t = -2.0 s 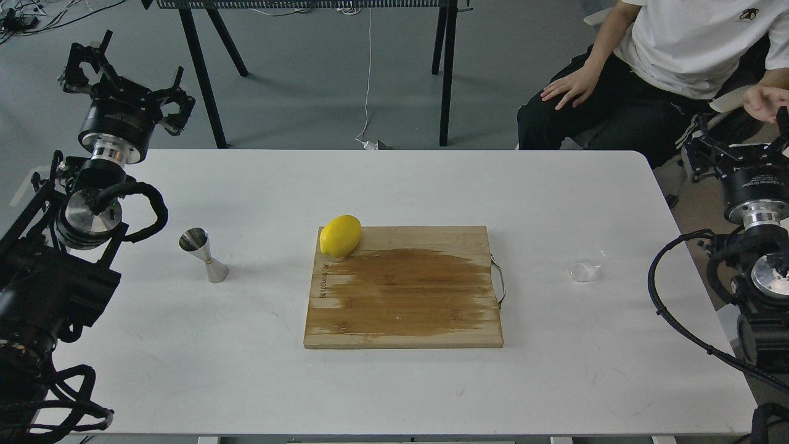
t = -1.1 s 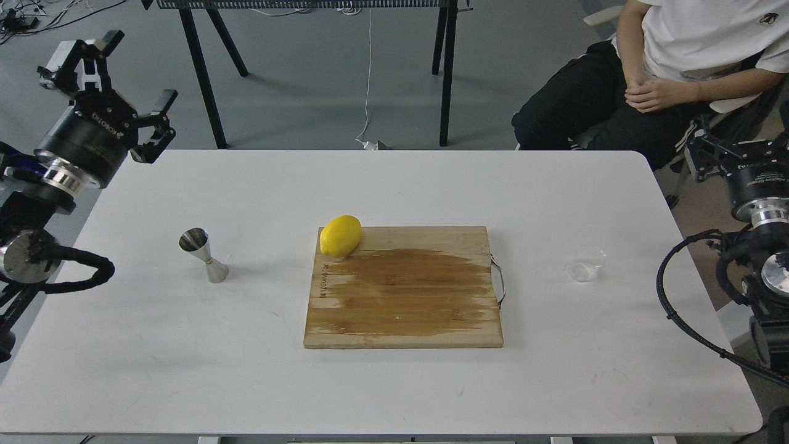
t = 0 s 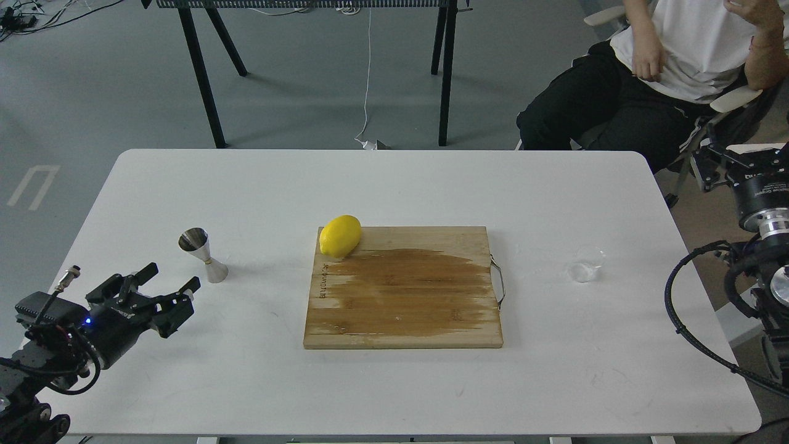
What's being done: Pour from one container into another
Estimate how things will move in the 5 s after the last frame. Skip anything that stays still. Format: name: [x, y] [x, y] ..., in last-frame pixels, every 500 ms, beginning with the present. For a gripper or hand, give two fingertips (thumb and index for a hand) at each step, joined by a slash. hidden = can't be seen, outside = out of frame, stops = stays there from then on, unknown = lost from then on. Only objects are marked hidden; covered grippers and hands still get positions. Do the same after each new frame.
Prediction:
steel double-cone jigger: [203, 255] [203, 255] [216, 238] [247, 193] [286, 152] [350, 189] [388, 228] [412, 246] [413, 253] stops
human hand on the left: [663, 58]/[656, 78] outside outside outside [606, 53]/[597, 65] outside outside outside outside [765, 27]/[768, 41] [735, 64]/[726, 89]
human hand on the right: [735, 0]/[725, 6] [724, 57]/[716, 73] [708, 77]/[700, 95] [684, 77]/[676, 92] [659, 75]/[650, 87] [646, 65]/[634, 75] [639, 57]/[627, 66] stops
robot's left gripper: [200, 282]/[161, 268] [226, 273]/[193, 261] [224, 255]/[211, 251] [220, 227]/[214, 226] [303, 155]/[298, 151] [420, 226]/[415, 223] [410, 245]/[404, 241] [426, 253]/[415, 246] [429, 259]/[408, 246] [428, 265]/[399, 245] [344, 261]/[314, 238]
robot's right gripper: outside/[716, 123] outside/[717, 115] outside/[728, 109] outside/[730, 109] outside/[748, 109] outside/[760, 112] outside/[759, 114] outside/[759, 114] outside/[759, 114] outside/[760, 114] outside/[769, 132]

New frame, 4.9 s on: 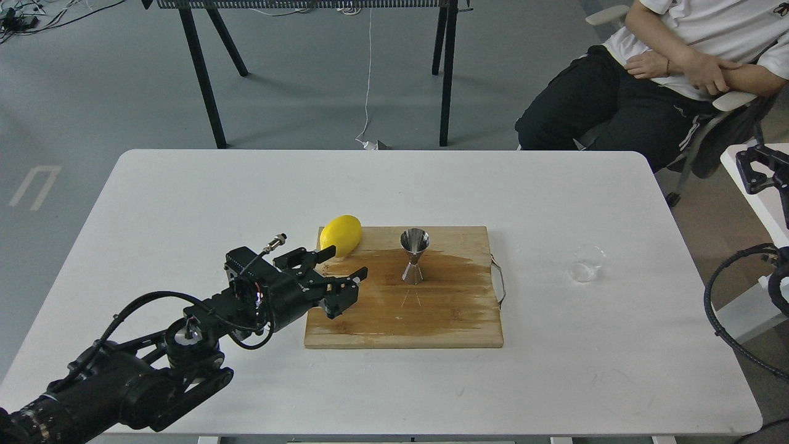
small clear glass cup: [587, 264] [587, 264] [587, 264] [587, 264] [587, 264] [587, 264] [587, 264] [589, 263] [576, 226] [561, 188] [514, 186]
human hand on the left: [737, 64]/[727, 89] [721, 65]/[718, 92] stops
robot's left gripper: [361, 270]/[331, 249] [282, 110]/[249, 119] [182, 24]/[220, 72] [171, 33]/[222, 74] [165, 28]/[218, 70] [158, 27]/[211, 69] [154, 26]/[207, 68] [153, 26]/[206, 67] [151, 24]/[205, 66] [146, 23]/[200, 64] [138, 21]/[193, 63]
robot's right gripper: outside/[766, 126] outside/[753, 153] [766, 179]/[698, 194] [672, 233]/[619, 249] [638, 250]/[589, 264] [617, 261]/[570, 271] [604, 258]/[565, 268] [600, 255]/[573, 260] [585, 246]/[569, 250] [558, 171]/[542, 180] [469, 165]/[458, 181]

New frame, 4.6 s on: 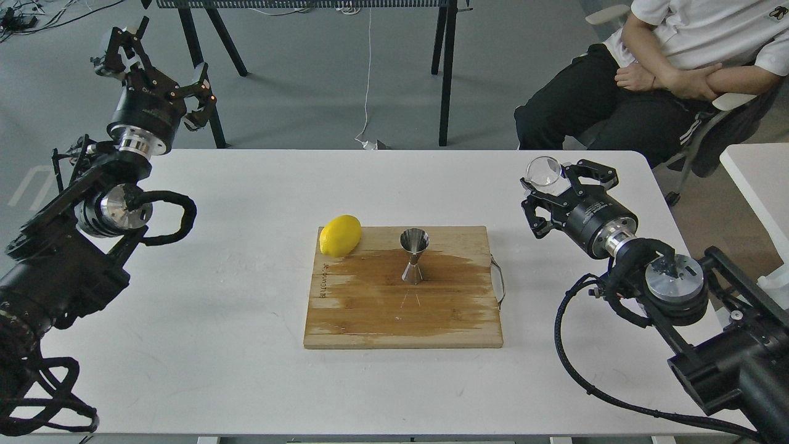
small clear glass cup: [545, 175] [504, 189] [464, 203] [433, 215] [422, 219] [422, 221] [421, 222] [418, 221] [408, 216] [416, 212] [440, 185]
robot's left gripper: [145, 22]/[200, 64] [137, 21]/[192, 63] [137, 21]/[192, 64] [131, 16]/[188, 59] [132, 16]/[188, 59] [133, 16]/[189, 59] [132, 16]/[188, 59] [132, 16]/[188, 59] [125, 14]/[181, 57] stops
robot's right gripper: [545, 163]/[530, 174] [452, 173]/[443, 190] [430, 190]/[429, 206] [431, 190]/[431, 205] [419, 194]/[420, 209] [419, 195]/[421, 210] [418, 197]/[422, 211] [415, 197]/[419, 209] [396, 205]/[402, 215] [400, 207]/[408, 214] [425, 175]/[432, 184]

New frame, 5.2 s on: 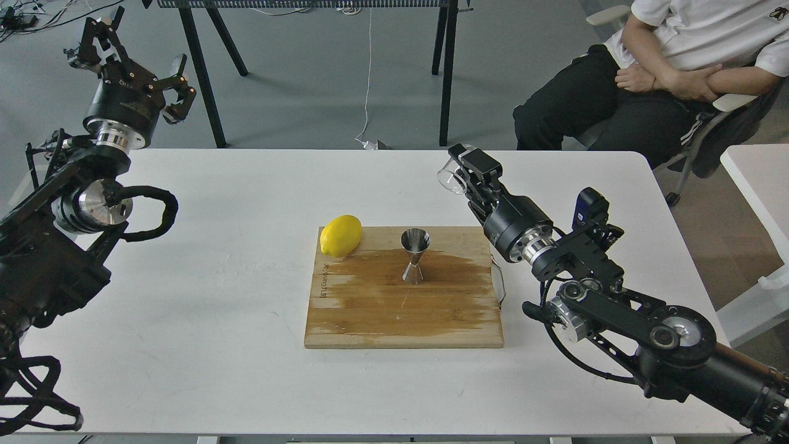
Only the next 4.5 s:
small clear glass cup: [457, 175] [514, 212] [570, 249] [578, 256] [582, 258] [586, 262] stops
robot's right gripper: [462, 149]/[463, 164] [558, 203]/[544, 216] [577, 240]/[562, 246] [584, 247]/[562, 252] [593, 252]/[563, 259] [596, 251]/[565, 259] [590, 255]/[575, 259] [604, 254]/[568, 263] [611, 249]/[566, 259] [625, 155]/[573, 173]

